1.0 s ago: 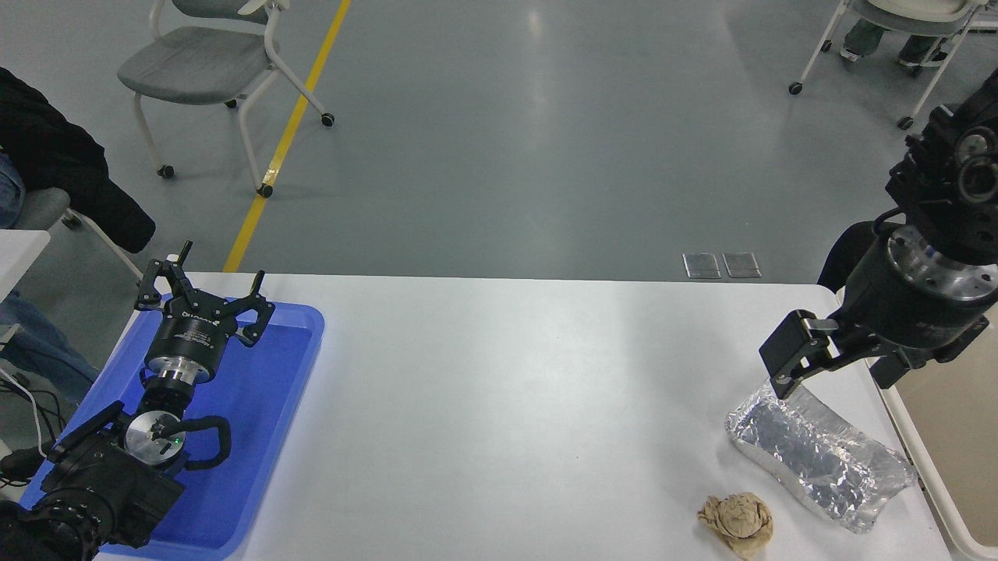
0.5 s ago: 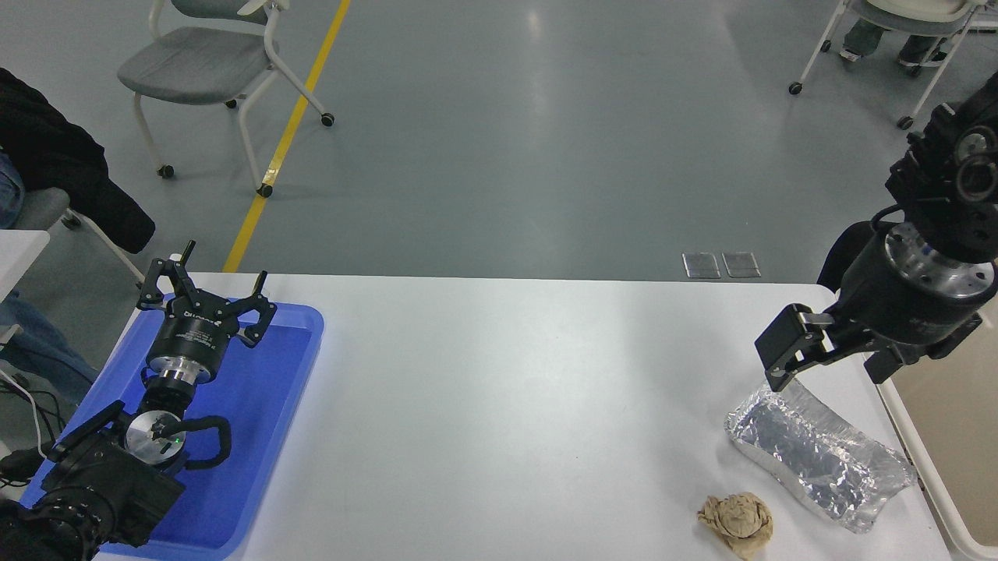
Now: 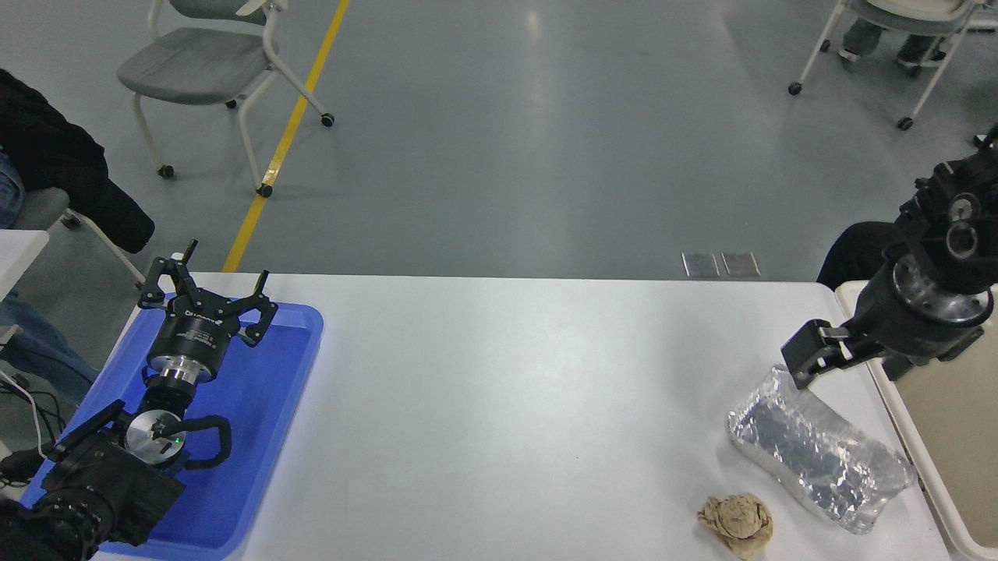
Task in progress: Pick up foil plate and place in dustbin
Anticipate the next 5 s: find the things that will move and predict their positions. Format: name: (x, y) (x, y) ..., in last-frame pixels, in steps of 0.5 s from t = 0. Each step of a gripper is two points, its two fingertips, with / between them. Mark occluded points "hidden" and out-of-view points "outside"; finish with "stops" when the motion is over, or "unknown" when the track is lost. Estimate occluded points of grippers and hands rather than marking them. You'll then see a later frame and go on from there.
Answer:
silver foil plate: (816, 450) (816, 450) (813, 449) (812, 449) (808, 461) (815, 442) (878, 357) (917, 300) (967, 260) (985, 257) (967, 354)
robot's right gripper: (804, 380)/(890, 373) (875, 424)/(958, 425) (897, 485)/(982, 497) (875, 499)/(943, 515) (880, 504)/(880, 504) (883, 472)/(883, 472) (961, 382)/(961, 382) outside outside outside outside

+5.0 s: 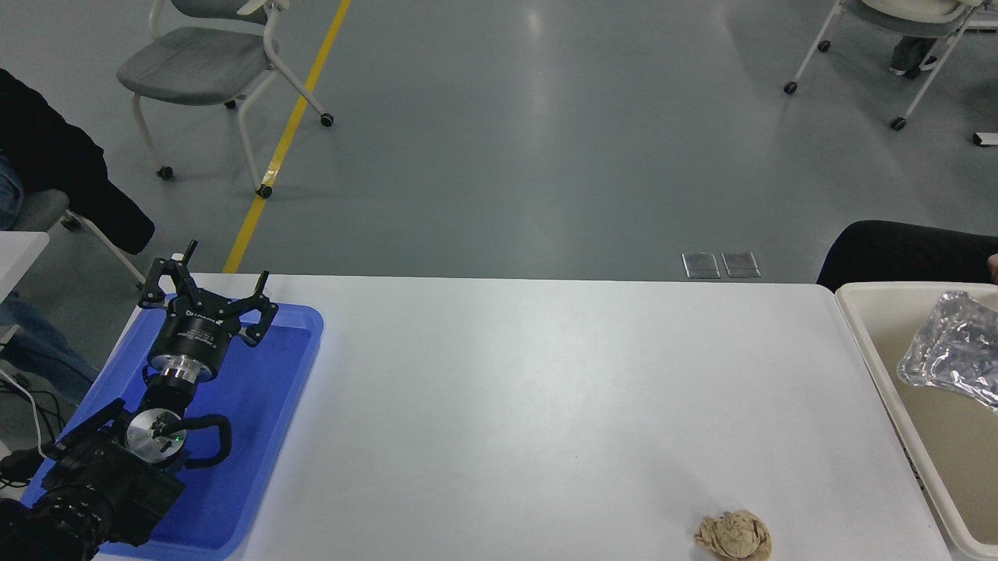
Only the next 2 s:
silver foil plate: (967, 352) (958, 445) hidden hidden hidden
robot's right gripper: outside outside (960, 346)/outside (836, 324)/(913, 330) (739, 334)/(817, 331)

